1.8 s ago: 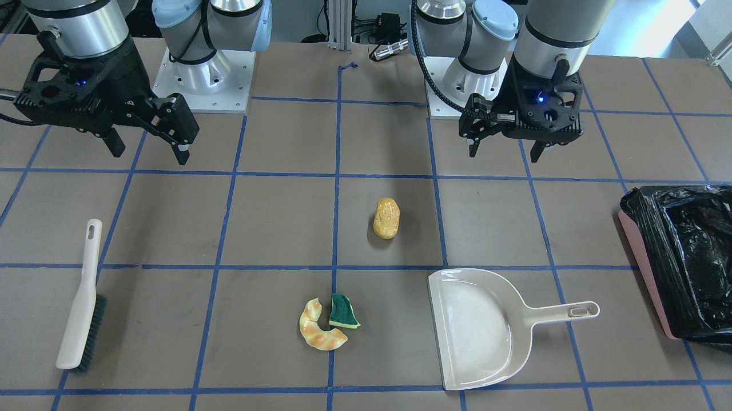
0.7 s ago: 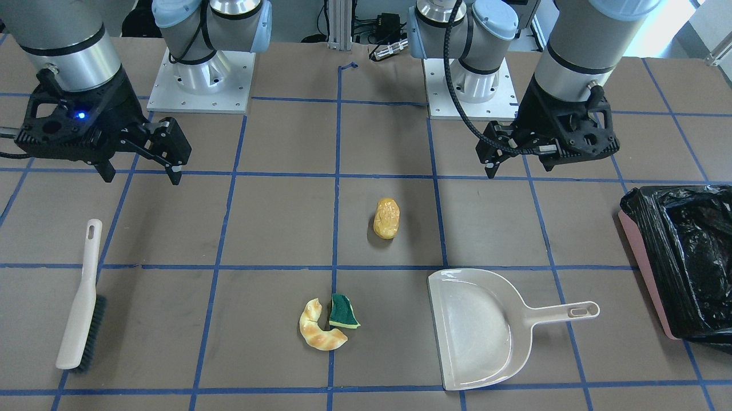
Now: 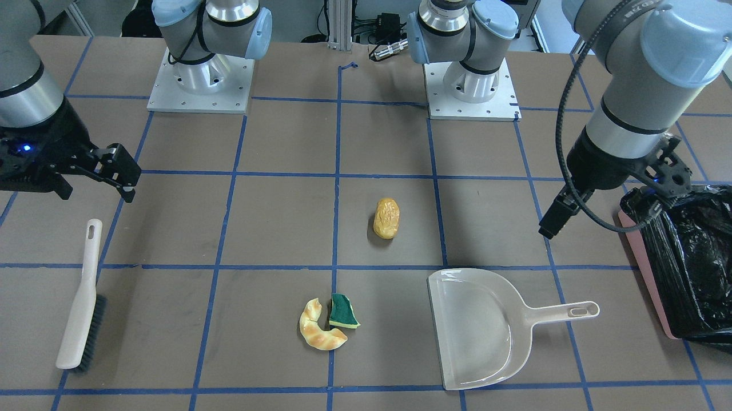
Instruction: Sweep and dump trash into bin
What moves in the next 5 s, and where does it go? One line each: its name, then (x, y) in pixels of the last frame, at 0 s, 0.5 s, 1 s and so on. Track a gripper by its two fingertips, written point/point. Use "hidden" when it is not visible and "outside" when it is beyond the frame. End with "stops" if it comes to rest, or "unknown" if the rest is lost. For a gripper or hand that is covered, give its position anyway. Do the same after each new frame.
white hand brush: (82, 300) (82, 300) (82, 300) (82, 300) (82, 300) (82, 300) (82, 300) (82, 300) (81, 300) (103, 304) (131, 309)
white plastic dustpan: (494, 326) (494, 326) (494, 326) (494, 326) (494, 326) (494, 326) (494, 326) (494, 326) (494, 326) (484, 330) (472, 334)
robot's left gripper: (571, 199)/(542, 232) (586, 227)/(581, 273) (573, 245)/(579, 293) (562, 258)/(576, 305) (572, 274)/(582, 321) (568, 286)/(578, 330) (566, 296)/(577, 337) (559, 298)/(570, 337) (552, 300)/(560, 327) (551, 306)/(555, 322) (538, 313)/(542, 329)
robot's right gripper: (131, 198)/(72, 195) (103, 223)/(48, 221) (104, 244)/(53, 242) (115, 247)/(68, 245) (112, 245)/(66, 243) (108, 246)/(69, 244) (114, 248)/(77, 247) (112, 249)/(83, 248) (104, 249)/(91, 248) (103, 249)/(90, 249) (151, 252)/(137, 252)

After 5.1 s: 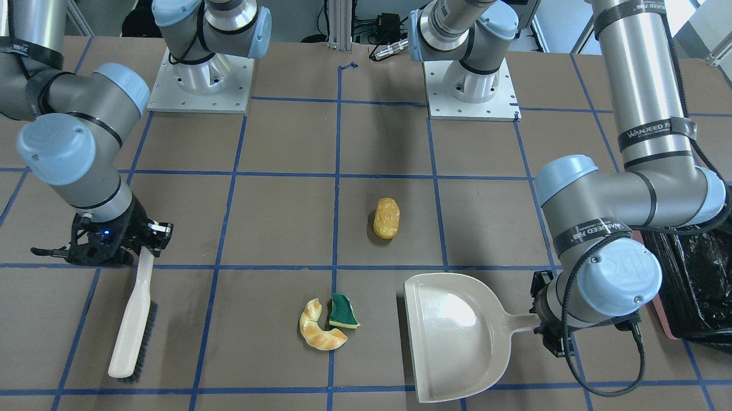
white hand brush: (135, 309) (186, 301) (238, 293) (286, 286) (325, 284) (348, 282) (341, 272) (326, 239) (316, 210) (325, 193) (335, 185)
white plastic dustpan: (470, 335) (445, 332) (420, 329) (398, 326) (387, 321) (376, 316) (373, 315) (393, 320) (430, 309) (454, 277) (466, 247)
curved croissant: (319, 326) (319, 326) (319, 326) (326, 328) (351, 334) (365, 337) (366, 337) (382, 343) (419, 333) (446, 300) (458, 268)
green and yellow sponge piece: (343, 312) (342, 311) (341, 310) (346, 312) (370, 324) (383, 331) (382, 333) (402, 336) (440, 325) (464, 292) (475, 261)
robot's left gripper: (535, 313)/(539, 329) (505, 314)/(509, 330) (473, 310)/(476, 326) (458, 305)/(462, 321) (451, 302)/(454, 318) (433, 300)/(435, 316) (433, 305)/(434, 322) (457, 308)/(458, 325) (501, 294)/(505, 312) (525, 256)/(528, 272) (529, 234)/(532, 249)
robot's right gripper: (159, 252)/(146, 251) (227, 245)/(215, 245) (267, 235)/(255, 235) (300, 229)/(288, 229) (344, 223)/(333, 222) (365, 228)/(354, 227) (352, 214)/(340, 213) (340, 183)/(328, 182) (330, 157)/(319, 156) (347, 141)/(336, 139) (350, 139)/(339, 137)

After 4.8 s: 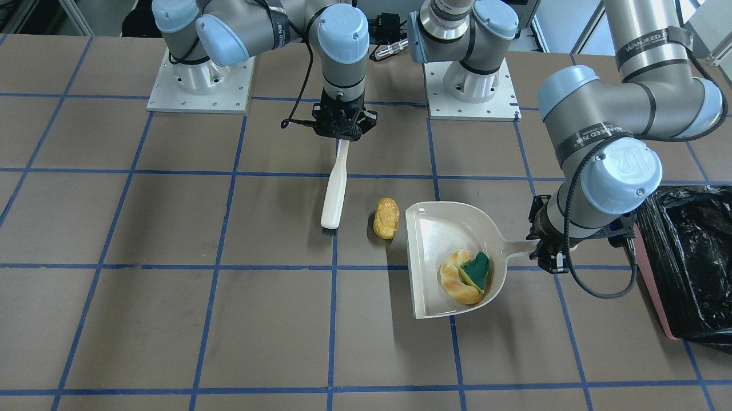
white hand brush: (334, 184) (336, 185) (345, 188) (356, 191) (367, 194) (369, 187) (369, 178) (365, 169) (360, 167) (354, 165) (340, 169)
white plastic dustpan: (467, 256) (465, 236) (456, 228) (444, 226) (431, 225) (417, 226) (401, 228) (399, 228) (414, 225) (431, 221) (456, 218)
yellow-brown potato: (387, 218) (387, 218) (387, 219) (389, 221) (390, 222) (392, 214) (395, 204) (389, 195) (403, 192) (419, 189) (443, 186)
curved croissant: (459, 277) (458, 255) (448, 246) (433, 244) (418, 242) (402, 243) (386, 244) (384, 244) (399, 241) (417, 238) (442, 235)
green and yellow sponge piece: (476, 271) (473, 248) (463, 239) (448, 237) (434, 235) (420, 240) (406, 245) (404, 248) (420, 245) (437, 241) (463, 238)
robot's left gripper: (530, 241)/(534, 256) (525, 222)/(528, 235) (510, 199)/(514, 211) (489, 200)/(493, 213) (474, 203)/(477, 215) (453, 210)/(455, 223) (451, 218)/(452, 231) (459, 219)/(460, 233) (459, 217)/(460, 231) (464, 217)/(465, 231) (510, 216)/(511, 230)
robot's right gripper: (350, 138)/(340, 136) (351, 141)/(341, 139) (354, 141)/(344, 139) (363, 146)/(353, 145) (386, 155)/(376, 153) (398, 153)/(387, 152) (381, 139)/(370, 138) (370, 122)/(359, 120) (361, 122)/(350, 120) (359, 123)/(348, 121) (354, 122)/(342, 120)

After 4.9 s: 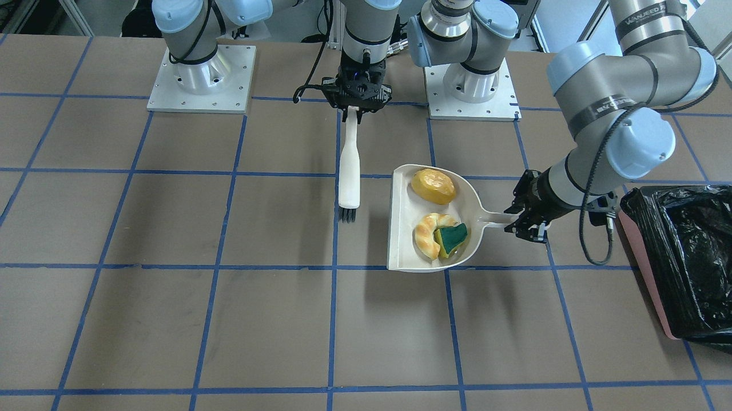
white hand brush: (349, 164) (288, 199) (228, 234) (171, 263) (125, 278) (101, 288) (90, 295) (80, 303) stops
white plastic dustpan: (445, 218) (519, 218) (594, 217) (660, 220) (702, 230) (720, 226) (724, 214) (727, 201) (727, 206) (725, 221) (728, 205)
yellow-brown potato: (433, 186) (502, 184) (570, 182) (636, 184) (696, 200) hidden hidden hidden hidden hidden hidden
curved croissant: (431, 235) (506, 235) (580, 234) (635, 234) hidden hidden hidden hidden hidden hidden hidden
green and yellow sponge piece: (452, 239) (527, 237) (603, 234) (659, 233) hidden hidden hidden hidden hidden hidden hidden
robot's left gripper: (502, 216)/(503, 230) (572, 210)/(574, 225) (652, 196)/(656, 211) outside outside outside outside outside outside outside outside
robot's right gripper: (356, 122)/(345, 120) (320, 142)/(307, 141) (251, 175)/(238, 175) (188, 206)/(174, 206) (146, 223)/(132, 223) (108, 241)/(95, 242) (101, 246)/(88, 246) (102, 246)/(89, 246) (100, 257)/(73, 257) (103, 257)/(68, 257) (101, 252)/(51, 251)

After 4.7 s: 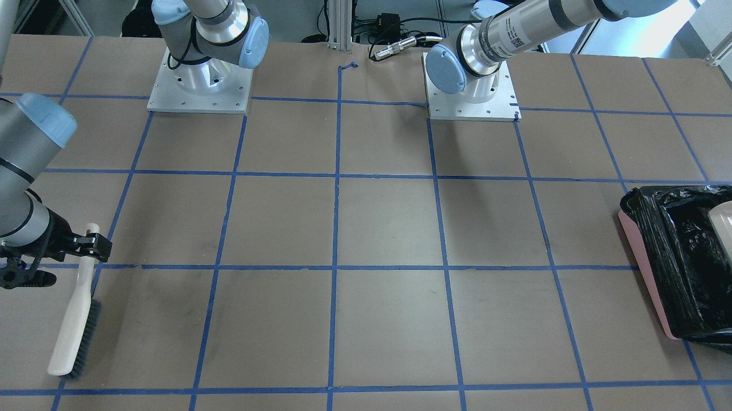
white plastic dustpan: (724, 226) (729, 196) hidden hidden hidden hidden hidden hidden hidden hidden hidden
robot's right gripper: (105, 256)/(59, 255) (103, 247)/(51, 247) (120, 208)/(64, 209) (162, 187)/(100, 191) (162, 176)/(96, 178) (148, 173)/(81, 168) (154, 169)/(89, 163) (174, 173)/(114, 168) (203, 179)/(146, 176) stops

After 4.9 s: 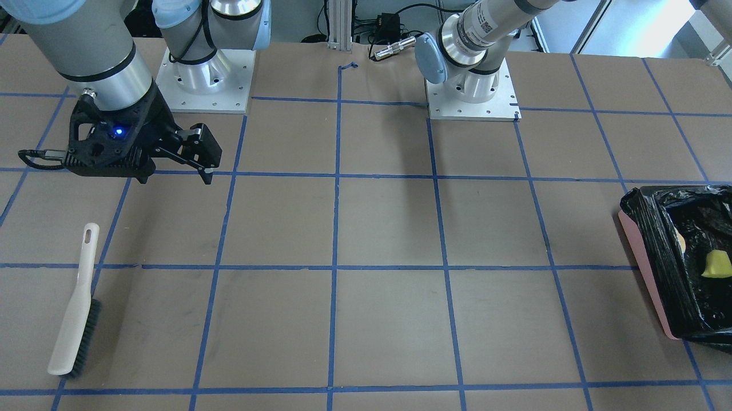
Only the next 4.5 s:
white plastic dustpan: hidden hidden hidden hidden (675, 235) (634, 265) (595, 296) (573, 317) (549, 318) (524, 320)
robot's left gripper: outside outside outside outside outside (727, 239)/outside (674, 266)/(682, 285) (649, 284)/(657, 302) (612, 301)/(618, 319) (586, 309)/(589, 327)

